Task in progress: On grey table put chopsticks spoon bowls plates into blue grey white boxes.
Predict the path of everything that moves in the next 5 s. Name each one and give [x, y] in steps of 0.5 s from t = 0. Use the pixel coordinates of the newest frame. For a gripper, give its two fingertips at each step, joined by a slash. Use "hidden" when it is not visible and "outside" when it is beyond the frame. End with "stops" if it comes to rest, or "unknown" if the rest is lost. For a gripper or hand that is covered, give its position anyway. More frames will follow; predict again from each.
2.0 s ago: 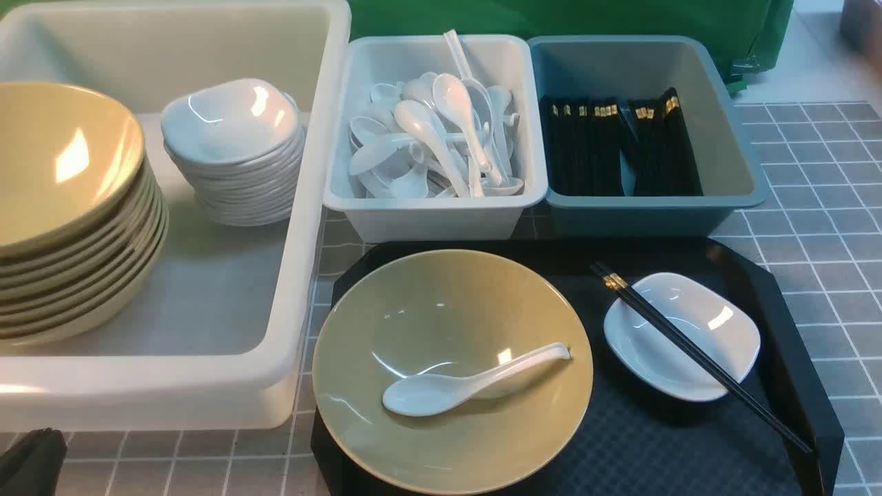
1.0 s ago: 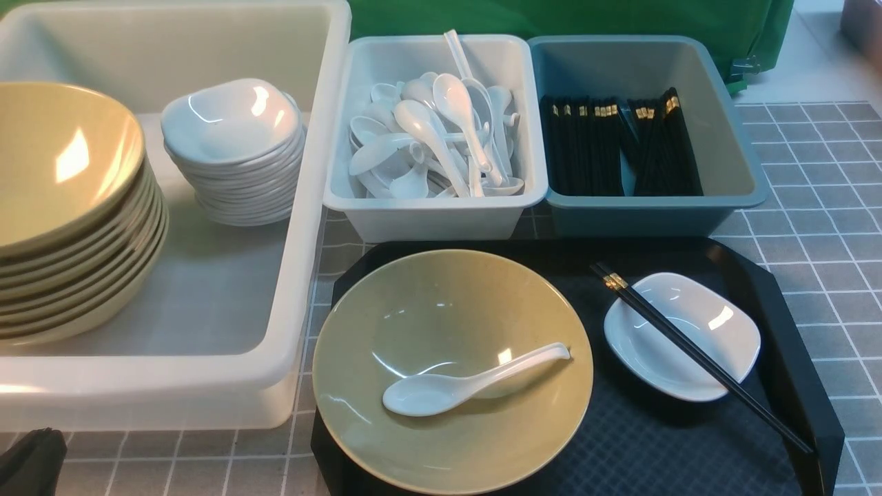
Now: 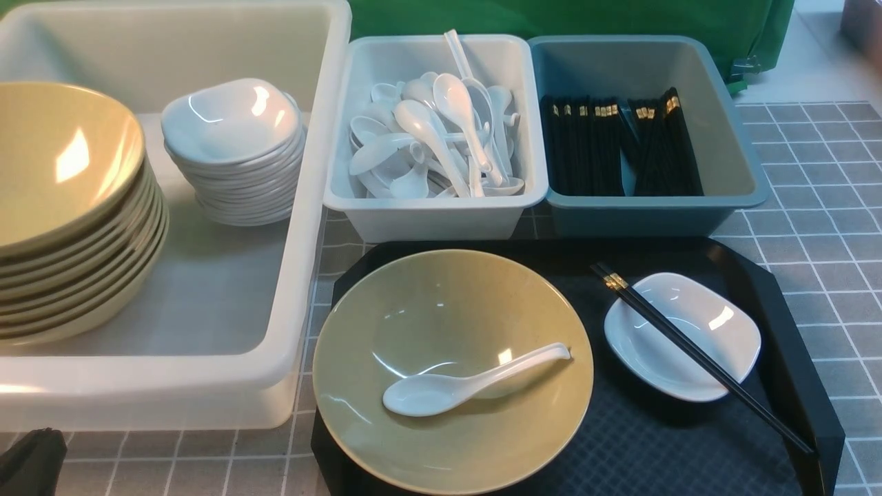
black chopsticks: [703, 358] [703, 358] [703, 358] [703, 358] [703, 358] [703, 358] [703, 358] [703, 358] [703, 358] [703, 358] [707, 338]
robot's left gripper: [52, 443]/[52, 443] [52, 443]/[52, 443] [50, 442]/[50, 442] [82, 428]/[82, 428] [97, 404]/[97, 404] [25, 321]/[25, 321] [62, 356]/[62, 356] [317, 309]/[317, 309] [400, 363]/[400, 363] [400, 360]/[400, 360] [405, 352]/[405, 352]
robot's right gripper: outside outside outside outside outside outside outside [740, 356]/[747, 348] [657, 349]/[687, 316] [653, 346]/[677, 323] [663, 326]/[674, 316]

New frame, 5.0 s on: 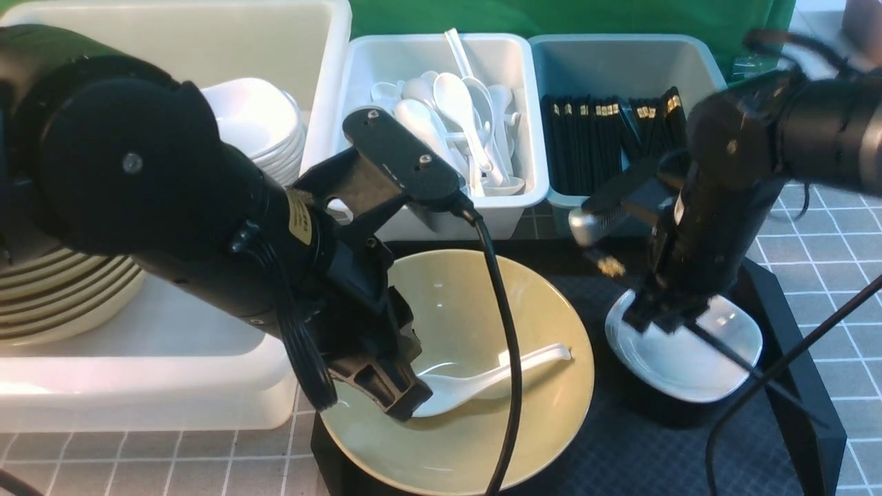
black chopsticks: [707, 338] [680, 261] [654, 184] [644, 148] hidden hidden [645, 150] stops
white soup spoon: [469, 382] [469, 382] [469, 382] [469, 382] [469, 382] [469, 378] [471, 360] [459, 136] [462, 56] [455, 100] [453, 109]
robot's left gripper: [405, 352]/[405, 352] [431, 122]/[431, 122] [435, 54]/[435, 54] [317, 146]/[317, 146] [185, 365]/[185, 365] [194, 400]/[194, 400] [178, 354]/[178, 354] [160, 186]/[160, 186] [333, 138]/[334, 138] [349, 187]/[390, 215] [386, 235]/[429, 270]
robot's right gripper: [663, 326]/[674, 316] [639, 65]/[655, 59] [627, 31]/[641, 31] [635, 74]/[681, 67] [506, 172]/[541, 132] [510, 413]/[501, 357] [511, 375]/[509, 362] [487, 99]/[495, 87] [439, 80]/[470, 65] [511, 81]/[568, 37] [691, 315]/[725, 280]

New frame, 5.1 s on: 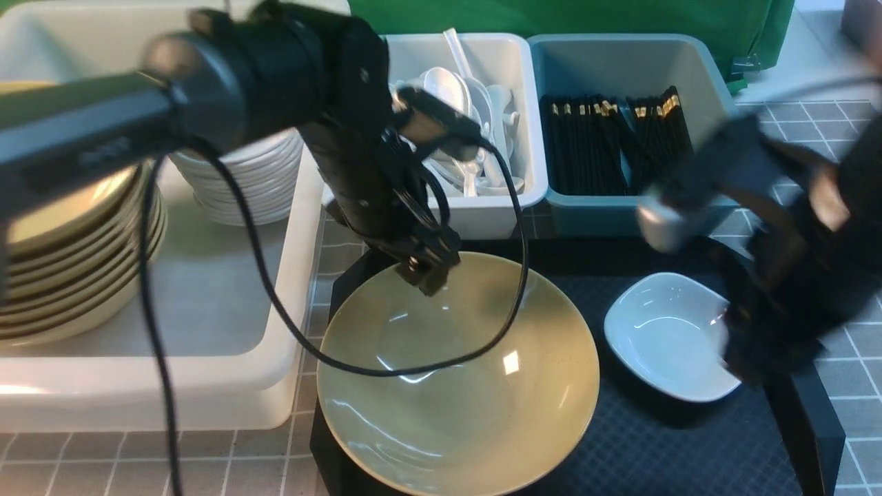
large yellow bowl: [459, 373] [518, 371] [331, 275] [144, 180] [29, 141] [17, 150] stops
small white dish: [682, 336] [682, 336] [682, 336] [682, 336] [682, 336] [682, 336] [682, 336] [672, 300] [655, 239] [637, 179] [305, 37]
robot's left gripper: [393, 249]/[435, 283] [444, 284]/[447, 287] outside outside outside outside [290, 70]/[356, 82] [597, 274]/[648, 306] [607, 323]/[644, 341] [619, 214]/[620, 215] outside
robot's right gripper: [737, 358]/[769, 321] [773, 362]/[793, 338] [721, 269]/[723, 265] [684, 205]/[686, 202] [683, 205]/[686, 201] [680, 202]/[683, 198] [811, 227]/[816, 223] outside outside outside [731, 315]/[734, 309]

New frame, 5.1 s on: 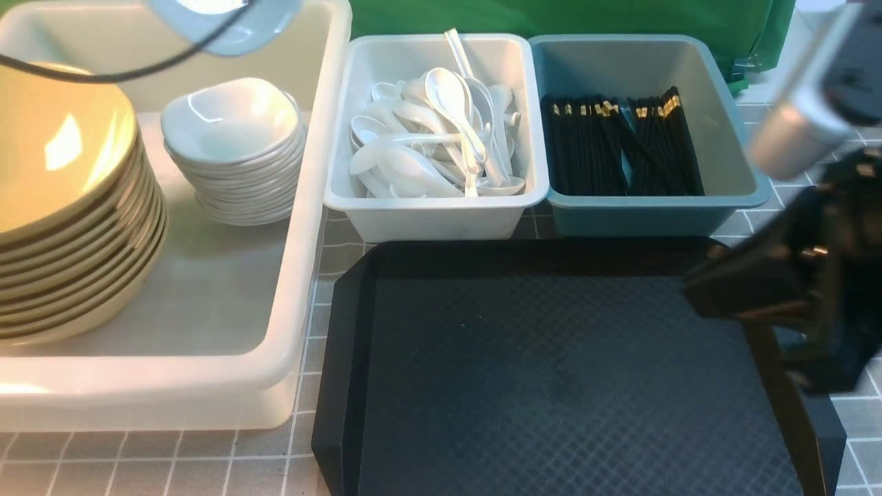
small white dish: [223, 4] [233, 50] [226, 117] stops
robot's left gripper: outside [193, 16]/[194, 17] [160, 30]/[208, 46] outside outside outside outside stops
robot's right gripper: [698, 299]/[701, 294] [646, 310]/[649, 305] [636, 302]/[639, 297] [608, 225]/[612, 221] [623, 178]/[627, 174] [843, 236]/[848, 230] outside outside outside outside outside

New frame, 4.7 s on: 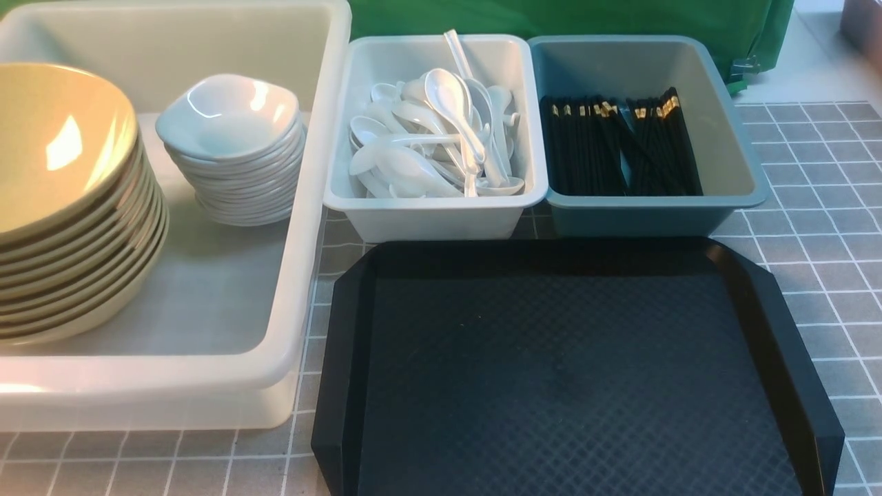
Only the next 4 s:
robot's left gripper: outside outside outside [19, 387]/[19, 387] [56, 442]/[56, 442] stops

